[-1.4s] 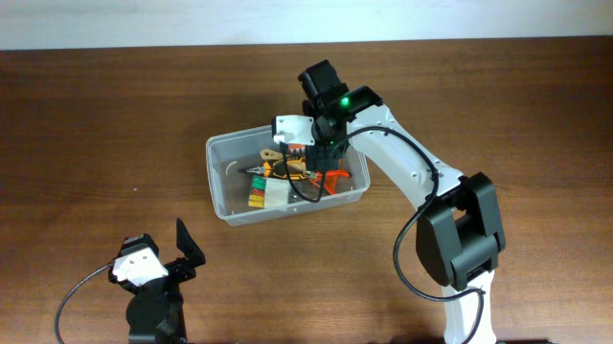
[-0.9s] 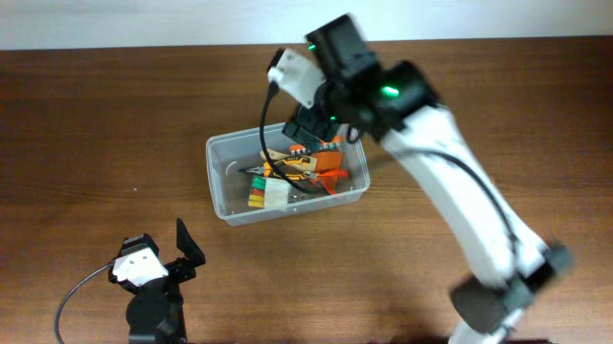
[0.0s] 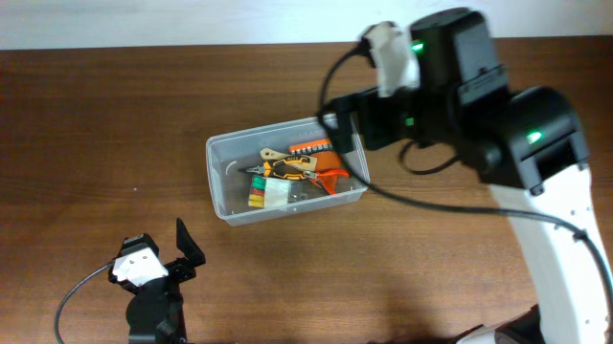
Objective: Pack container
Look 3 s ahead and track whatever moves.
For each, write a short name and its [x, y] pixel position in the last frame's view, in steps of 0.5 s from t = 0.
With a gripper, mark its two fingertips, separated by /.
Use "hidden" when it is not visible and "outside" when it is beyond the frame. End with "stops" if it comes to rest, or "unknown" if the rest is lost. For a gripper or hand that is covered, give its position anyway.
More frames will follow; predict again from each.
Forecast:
robot's right gripper: [308, 117]/[360, 98] [501, 111]/[582, 106] [435, 225]/[487, 220] [420, 236]/[468, 227] [422, 248]/[469, 242] [430, 219]/[482, 210] [423, 217]/[472, 209]

